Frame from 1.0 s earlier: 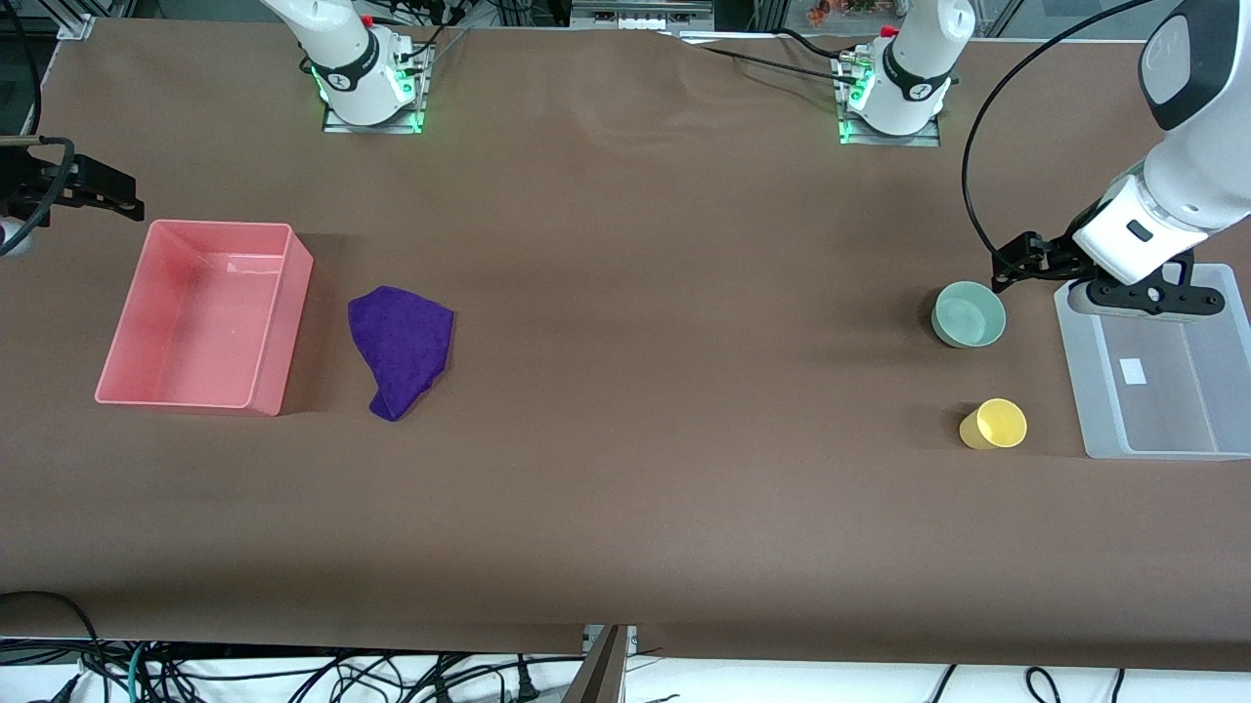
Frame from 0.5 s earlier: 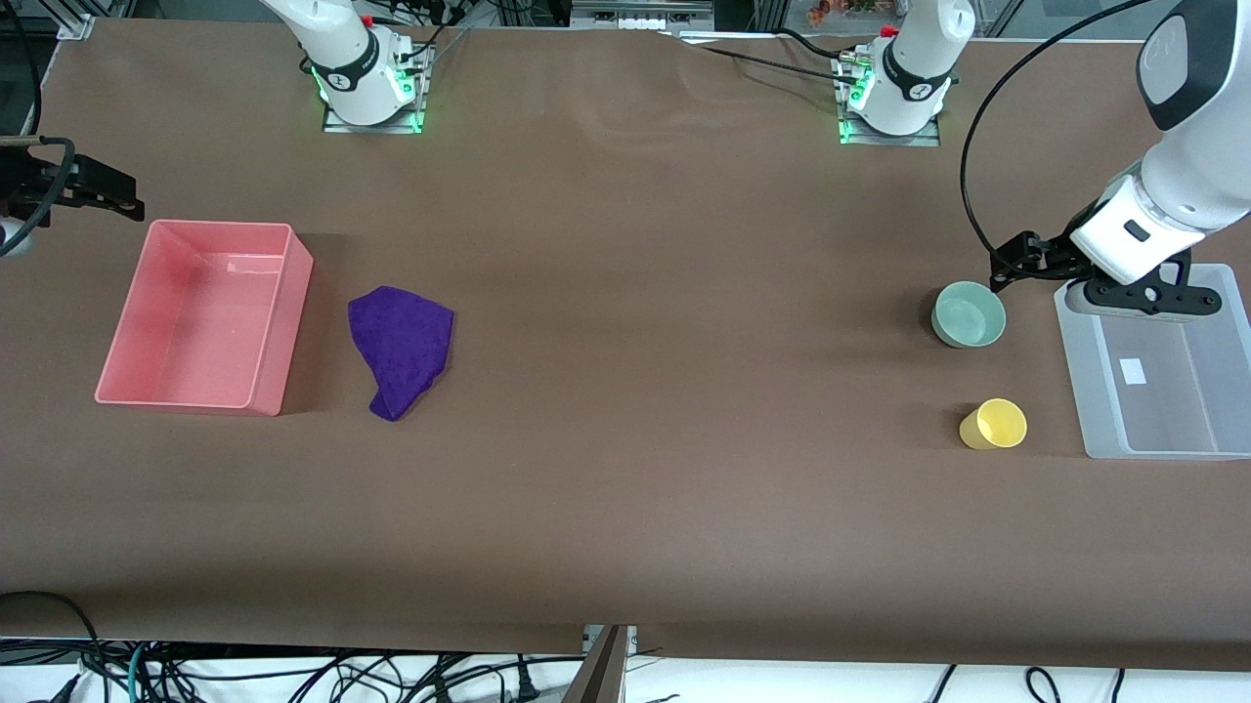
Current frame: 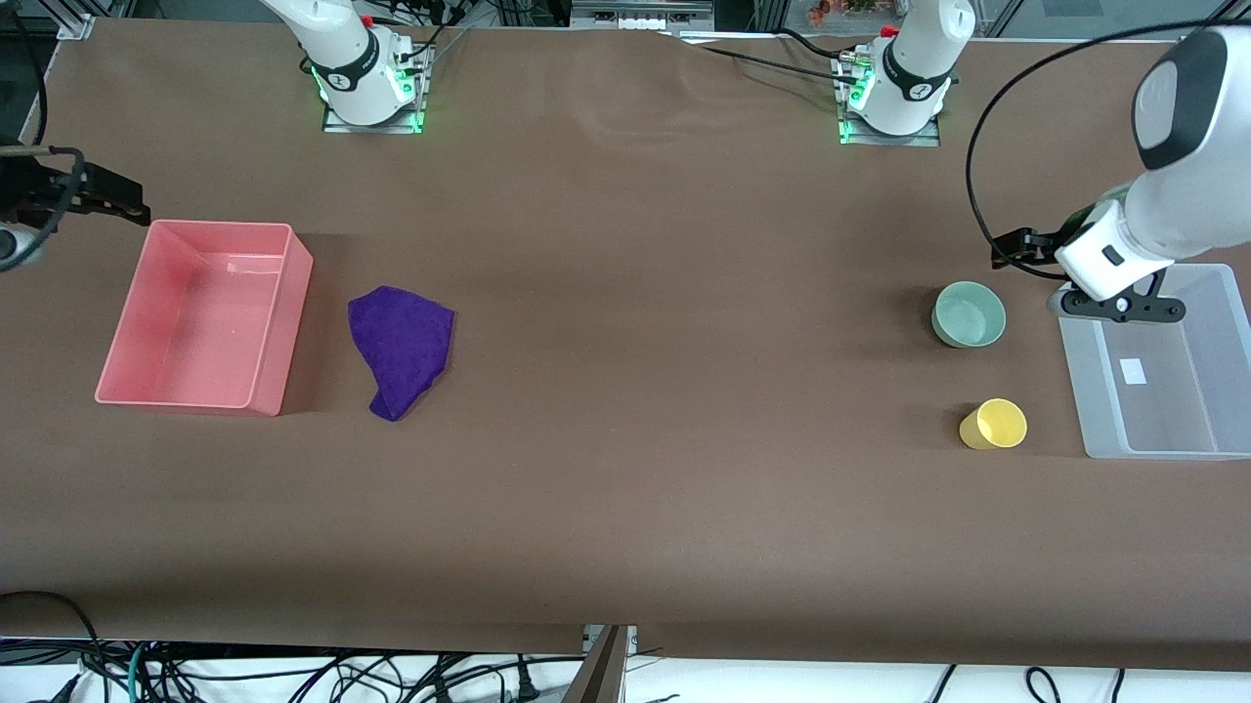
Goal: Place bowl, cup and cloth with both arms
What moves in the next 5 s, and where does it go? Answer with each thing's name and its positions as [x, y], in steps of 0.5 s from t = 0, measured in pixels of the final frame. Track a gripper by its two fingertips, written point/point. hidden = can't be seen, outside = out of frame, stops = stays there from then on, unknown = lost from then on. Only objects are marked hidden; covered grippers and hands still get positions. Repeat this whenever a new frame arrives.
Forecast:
green bowl: [968, 314] [968, 314] [970, 316] [976, 320] [1064, 306] [1131, 329] [1138, 341] [1134, 350] [1134, 350] hidden [1134, 350]
yellow cup: [993, 424] [993, 424] [993, 424] [993, 424] [993, 424] [993, 424] [993, 424] [993, 424] [993, 424] [1003, 414] [1050, 389]
purple cloth: [401, 348] [401, 348] [401, 348] [401, 348] [402, 349] [404, 353] [295, 323] [162, 287] [179, 309] [219, 321] [233, 328]
robot's left gripper: [999, 262]/[1065, 269] [1038, 292]/[1089, 311] [984, 323]/[1014, 335] [996, 334]/[998, 334] [1092, 323]/[1093, 324] [1174, 350]/[1175, 351] [1159, 365]/[1179, 377] [1116, 358]/[1169, 393] [1007, 411]/[1053, 434] [1010, 425]/[1020, 430] [1081, 384]/[1083, 385]
robot's right gripper: [60, 226]/[145, 219] [220, 313]/[291, 300] [338, 355]/[396, 350] [370, 359]/[422, 355] [389, 358]/[431, 355] [415, 358]/[423, 357] [346, 340]/[355, 338] [162, 291]/[171, 288] [179, 311]/[188, 308] [220, 319]/[228, 316] [194, 329]/[230, 316]

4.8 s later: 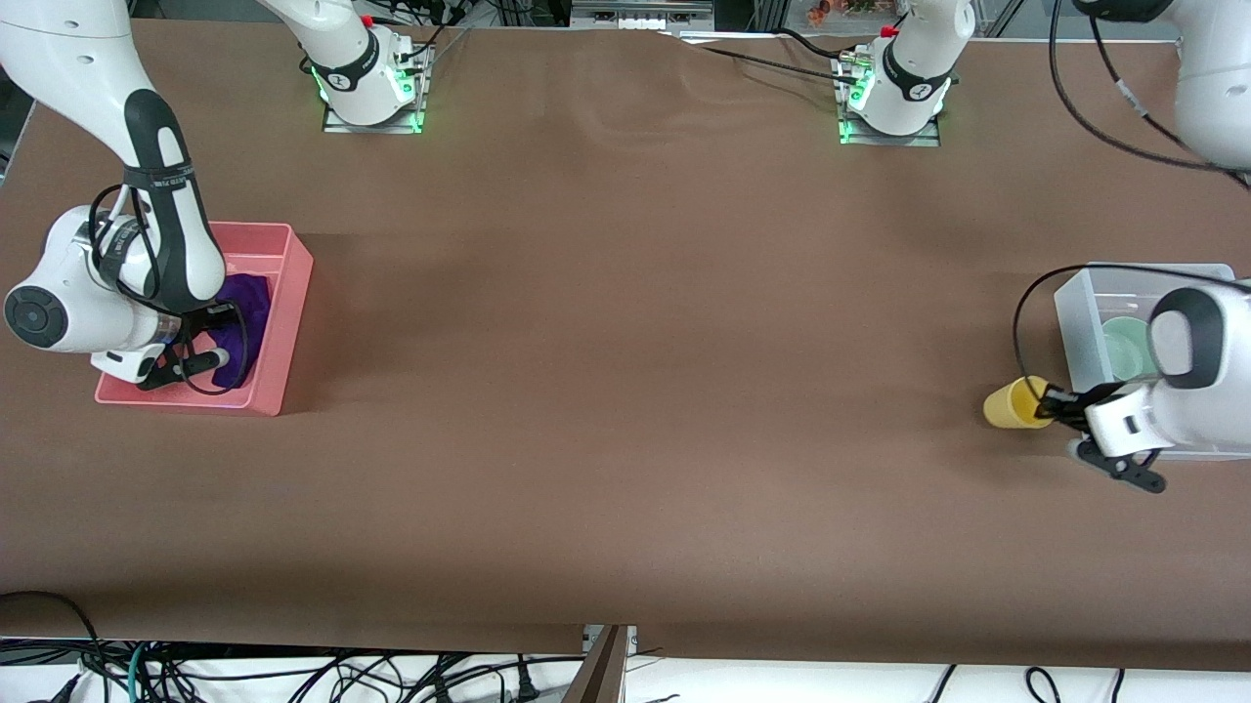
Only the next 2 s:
yellow cup: [1016, 402] [1098, 370] [1163, 345] [1152, 352] [1145, 357]
robot's left gripper: [1038, 413]/[1039, 413] [1181, 346]/[1183, 347] [1181, 359]/[1185, 362] [1182, 347]/[1224, 376] [1104, 316]/[1170, 352]
robot's right gripper: [218, 325]/[237, 318] [135, 313]/[192, 292] [153, 289]/[231, 271] [64, 230]/[156, 216] [92, 224]/[177, 215]

